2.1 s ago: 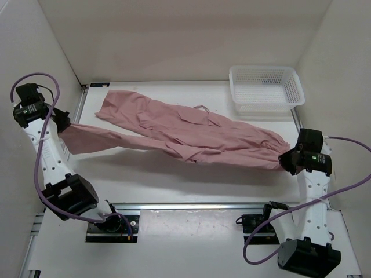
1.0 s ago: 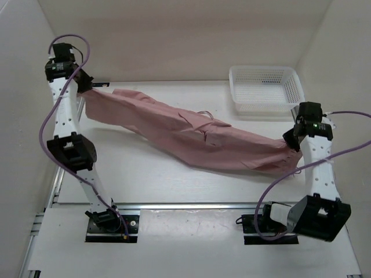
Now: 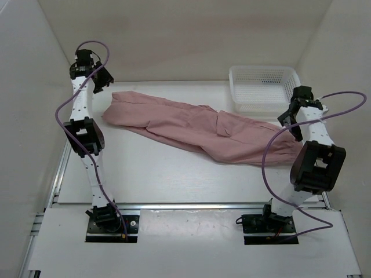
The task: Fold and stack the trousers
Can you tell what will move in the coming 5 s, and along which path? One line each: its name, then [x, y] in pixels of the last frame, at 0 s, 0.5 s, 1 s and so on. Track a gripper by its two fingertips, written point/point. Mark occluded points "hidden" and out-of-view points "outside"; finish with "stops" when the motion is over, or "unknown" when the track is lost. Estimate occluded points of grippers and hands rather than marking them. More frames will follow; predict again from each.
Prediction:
pink trousers: [204, 130] [200, 129] [200, 128] [201, 124] [198, 129] [195, 147] [195, 147] [194, 146] [198, 146] [211, 150] [214, 152]
robot's left gripper: [103, 89]/[111, 82] [104, 121]/[116, 111] [116, 124]/[127, 115] [118, 109]/[118, 109] [104, 119]/[104, 119] [76, 134]/[84, 124] [91, 142]/[101, 130] [93, 138]/[96, 135] [91, 117]/[91, 117] [162, 109]/[163, 109] [173, 141]/[192, 144]
robot's right gripper: [285, 126]/[298, 140] [268, 156]/[279, 171] [270, 156]/[278, 168] [280, 144]/[280, 144] [285, 154]/[286, 157] [291, 133]/[302, 152] [283, 127]/[298, 143] [286, 124]/[302, 140] [286, 124]/[303, 141] [286, 123]/[302, 139] [280, 126]/[296, 142]

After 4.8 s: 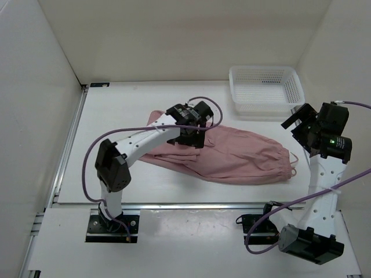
robot's left gripper: [175, 143]/[195, 146] [184, 139]/[203, 143] [170, 139]/[183, 138] [175, 139]/[190, 139] [183, 130]/[183, 130] [188, 114]/[205, 112] [179, 128]/[191, 129] [189, 157]/[204, 163] [185, 152]/[198, 157] [190, 146]/[206, 151] [183, 151]/[199, 156]
robot's right gripper: [284, 124]/[300, 140] [277, 128]/[293, 144] [272, 131]/[289, 146] [268, 131]/[285, 145] [266, 132]/[283, 146] [265, 133]/[282, 148] [264, 136]/[281, 150] stops

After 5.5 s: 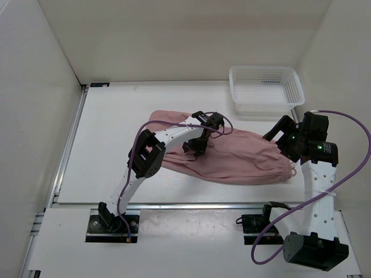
pink trousers: [213, 151] [214, 151] [215, 151] [216, 153] [216, 153] [216, 153] [211, 152] [174, 139] [171, 141] [177, 144] [180, 145]
robot's left gripper: [186, 152]/[195, 155] [185, 148]/[186, 148] [191, 135]/[191, 135] [192, 158]/[208, 167] [161, 127]/[176, 128] [143, 144]/[159, 140] [150, 146]/[150, 146] [126, 104]/[126, 104] [171, 115]/[171, 115] [185, 143]/[204, 145] [146, 137]/[146, 137]
robot's right gripper: [264, 137]/[281, 151] [264, 137]/[281, 151] [264, 137]/[281, 151] [264, 137]/[281, 151] [265, 136]/[281, 150] [265, 136]/[281, 150] [265, 136]/[281, 150] [265, 136]/[281, 150] [264, 136]/[281, 150] [265, 136]/[281, 150] [236, 145]/[236, 145]

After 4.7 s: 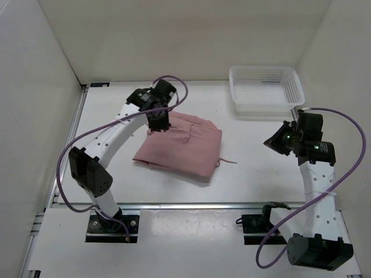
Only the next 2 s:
robot's left gripper: [161, 131]/[165, 130] [142, 149]/[142, 149] [143, 167]/[143, 167] [125, 129]/[145, 121] [104, 125]/[125, 115]
robot's right gripper: [265, 142]/[265, 142] [216, 148]/[217, 148] [211, 148]/[212, 148] [245, 110]/[267, 115] [271, 132]/[294, 142]

